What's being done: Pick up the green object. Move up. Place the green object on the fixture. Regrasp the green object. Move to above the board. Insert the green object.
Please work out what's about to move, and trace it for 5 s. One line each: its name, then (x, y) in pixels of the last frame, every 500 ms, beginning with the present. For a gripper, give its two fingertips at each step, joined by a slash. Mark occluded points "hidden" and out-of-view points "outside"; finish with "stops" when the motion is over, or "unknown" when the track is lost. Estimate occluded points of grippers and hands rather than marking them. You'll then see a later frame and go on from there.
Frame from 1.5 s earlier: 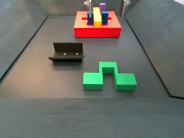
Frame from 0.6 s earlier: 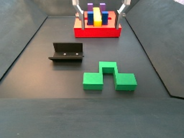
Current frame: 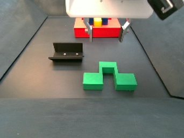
green arch-shaped block: (110, 77) (110, 77) (110, 77) (110, 77) (110, 77) (110, 78) (112, 78) (112, 78) (111, 78) (111, 75) (112, 71)
gripper: (91, 40)/(118, 41) (90, 48)/(116, 49) (92, 55)/(116, 56) (95, 61)/(119, 62) (96, 67)/(119, 68) (98, 68)/(120, 69) (104, 69)/(114, 69) (104, 69)/(114, 69) (103, 68)/(113, 68) (104, 60)/(115, 60) (105, 59)/(116, 59)

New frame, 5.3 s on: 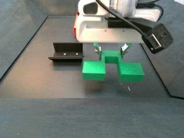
green arch-shaped block: (113, 68) (101, 54) (91, 41) (80, 32) (72, 29) (67, 30) (62, 32) (59, 33) (57, 35) (62, 42) (65, 44)
gripper: (103, 58)/(114, 58) (95, 42)/(107, 43) (86, 28)/(97, 29) (77, 17)/(89, 19) (68, 13)/(79, 15) (60, 13)/(71, 14) (54, 15)/(65, 16) (56, 20)/(66, 21) (54, 23)/(64, 24) (58, 30)/(67, 31) (61, 32)/(70, 33)

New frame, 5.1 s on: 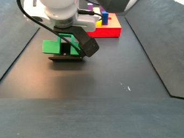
gripper: (61, 32)/(70, 33) (57, 31)/(74, 34) (51, 25)/(73, 28) (44, 22)/(67, 24) (45, 22)/(67, 23) (49, 21)/(70, 22) (51, 19)/(72, 21) (51, 18)/(72, 20) (47, 17)/(69, 18) (47, 15)/(70, 16) (48, 17)/(70, 18)

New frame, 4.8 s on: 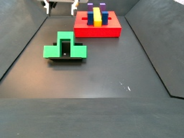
green arch-shaped block: (65, 47) (65, 47) (65, 47) (65, 47) (65, 47) (65, 47) (65, 47) (65, 47) (68, 46) (69, 46) (70, 46)
gripper: (49, 15)/(71, 16) (49, 22)/(70, 23) (49, 27)/(71, 27) (53, 30)/(74, 30) (56, 33)/(77, 33) (57, 36)/(77, 35) (57, 38)/(77, 38) (57, 39)/(78, 38) (64, 39)/(73, 38) (65, 39)/(74, 38) (65, 38)/(74, 37)

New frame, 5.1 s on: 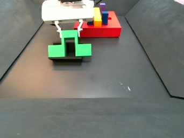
green arch-shaped block: (70, 46) (66, 24) hidden hidden hidden hidden hidden hidden hidden hidden (98, 1)
gripper: (65, 38)/(74, 37) (61, 16)/(72, 16) outside outside outside outside outside outside outside outside outside

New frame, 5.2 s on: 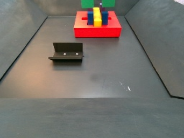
green arch-shaped block: (98, 1) (96, 4) (96, 5) (95, 3) (95, 2) (95, 2) (95, 4) (97, 5) stops

